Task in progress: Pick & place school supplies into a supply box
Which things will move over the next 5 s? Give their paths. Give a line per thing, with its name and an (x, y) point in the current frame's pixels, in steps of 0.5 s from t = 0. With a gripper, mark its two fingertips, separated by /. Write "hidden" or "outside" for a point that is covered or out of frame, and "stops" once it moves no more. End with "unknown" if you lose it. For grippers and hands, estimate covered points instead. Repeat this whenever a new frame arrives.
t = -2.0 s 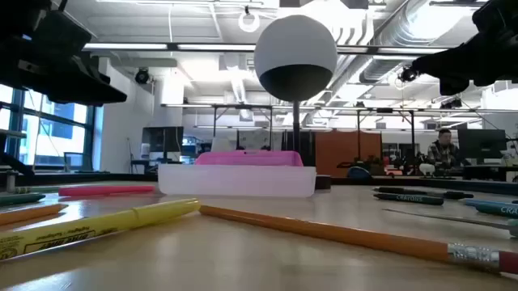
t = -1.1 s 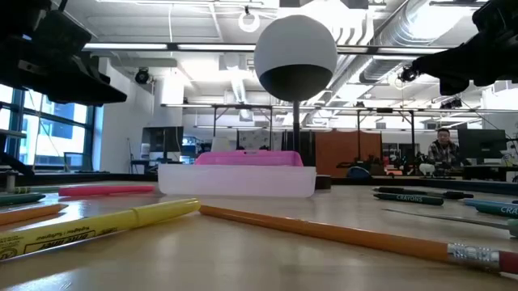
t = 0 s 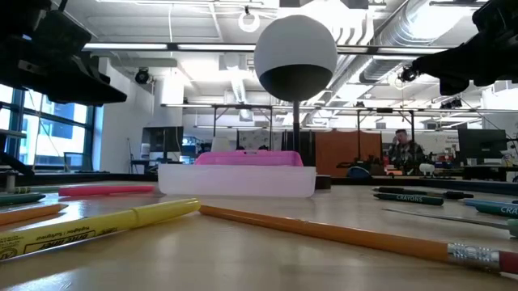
robot's left gripper: (125, 97)/(122, 96) (125, 97)/(122, 96) (125, 97)/(122, 96) (125, 97)/(122, 96) (125, 97)/(122, 96) (125, 97)/(122, 96) (128, 88)/(126, 86) (130, 67)/(127, 64) (140, 55)/(139, 54) (145, 83)/(145, 83) (153, 70)/(153, 70)
robot's right gripper: (415, 64)/(415, 64) (415, 64)/(415, 64) (415, 64)/(415, 64) (415, 64)/(415, 64) (415, 64)/(415, 64) (415, 64)/(415, 64) (416, 33)/(416, 33) (413, 33)/(413, 33) (410, 40)/(410, 40) (402, 62)/(402, 62) (401, 63)/(401, 63)

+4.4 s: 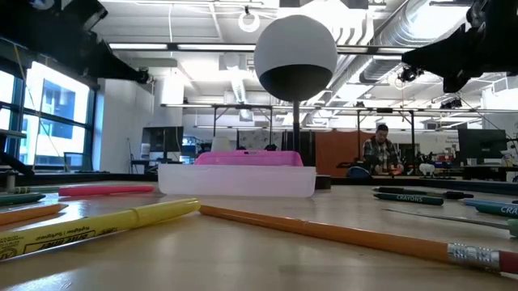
robot's left gripper: (144, 78)/(144, 78) (153, 69)/(153, 69) (146, 81)/(149, 81) (125, 126)/(131, 125) (113, 159)/(121, 161) (121, 164)/(128, 166) (119, 169)/(125, 170) (115, 175)/(120, 176) (122, 164)/(128, 166) (117, 167)/(123, 170) (117, 166)/(123, 169)
robot's right gripper: (403, 58)/(403, 58) (401, 63)/(401, 63) (401, 63)/(401, 64) (401, 71)/(401, 71) stops

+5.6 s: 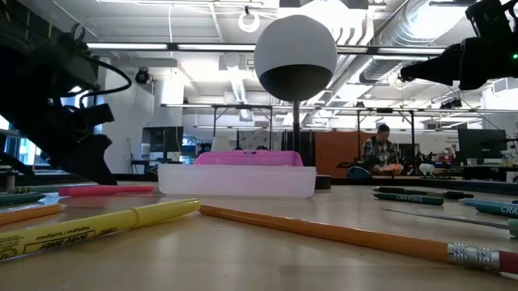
green pencil: (71, 188) (71, 188) (71, 188) (71, 188) (73, 188) (74, 188) (109, 148) (165, 129) (215, 126) (223, 156) hidden
robot's left gripper: (109, 183)/(115, 185) (104, 190)/(110, 192) (104, 188)/(113, 188) (110, 193)/(120, 192) (120, 194)/(130, 194) (127, 193)/(129, 193) (166, 149)/(168, 148) (225, 124)/(227, 122) (280, 151)/(283, 150) (278, 174)/(280, 174) (278, 167)/(285, 168)
robot's right gripper: (402, 72)/(402, 72) (402, 72)/(402, 72) (402, 66)/(402, 66) (402, 53)/(402, 53) (402, 50)/(402, 50) (402, 50)/(402, 50) (402, 49)/(402, 49) (405, 38)/(405, 37) (408, 25)/(408, 25) stops

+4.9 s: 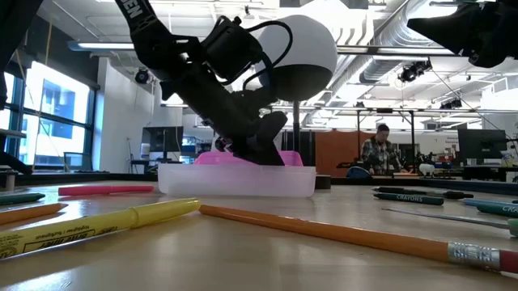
black pen: (423, 192) (423, 192) (423, 192) (423, 192) (423, 192) (423, 192) (411, 183) (350, 133) (290, 84) (241, 161) hidden
robot's left gripper: (278, 168)/(284, 168) (292, 106)/(297, 107) (209, 47)/(211, 48) (174, 40)/(180, 41) (182, 49)/(189, 50) (183, 49)/(189, 50) (183, 50)/(190, 50) (183, 50)/(190, 51) (187, 51)/(193, 50) stops
robot's right gripper: (408, 25)/(408, 25) (408, 23)/(408, 23) (401, 32)/(401, 32) (381, 70)/(382, 71) (383, 145)/(387, 145) (387, 193)/(392, 189) (385, 204)/(389, 201) (346, 160)/(346, 160) (245, 80)/(245, 80) (202, 163)/(202, 162) (210, 162)/(212, 158)

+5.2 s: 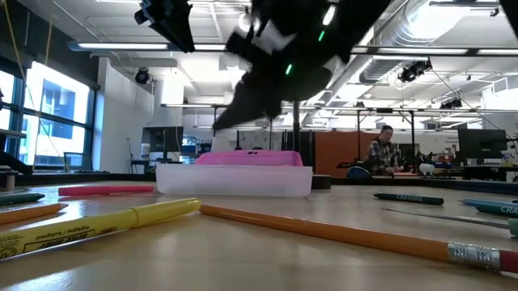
green-handled scissors: (506, 226) (506, 226) (506, 226) (506, 226) (506, 226) (506, 227) (512, 238) (512, 239) (512, 238) (485, 222) (362, 158)
robot's right gripper: (215, 125)/(218, 123) (369, 63)/(361, 71) outside outside outside outside outside outside outside outside (340, 111)/(340, 111)

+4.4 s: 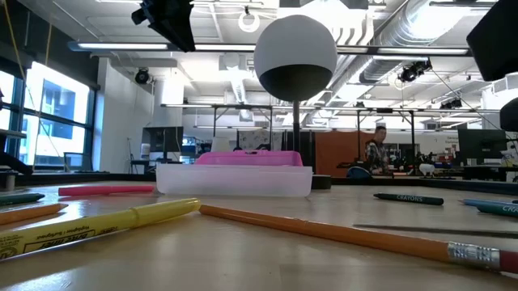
translucent supply box with pink lid: (235, 175) (235, 175) (235, 175) (242, 175) stops
green-handled scissors: (510, 235) (386, 171) (263, 106) (249, 160) (259, 188) stops
robot's left gripper: (188, 52)/(194, 51) (187, 51)/(194, 50) (187, 51)/(193, 51) (187, 50)/(193, 50) (187, 50)/(193, 50) (187, 50)/(193, 50) (171, 57)/(178, 58) (172, 56)/(179, 56) (176, 54)/(184, 54) stops
robot's right gripper: outside (357, 92)/(357, 92) (284, 113)/(284, 113) (276, 166)/(276, 166) (279, 171)/(277, 169) (274, 133)/(273, 130) (373, 102)/(371, 100) outside outside outside outside

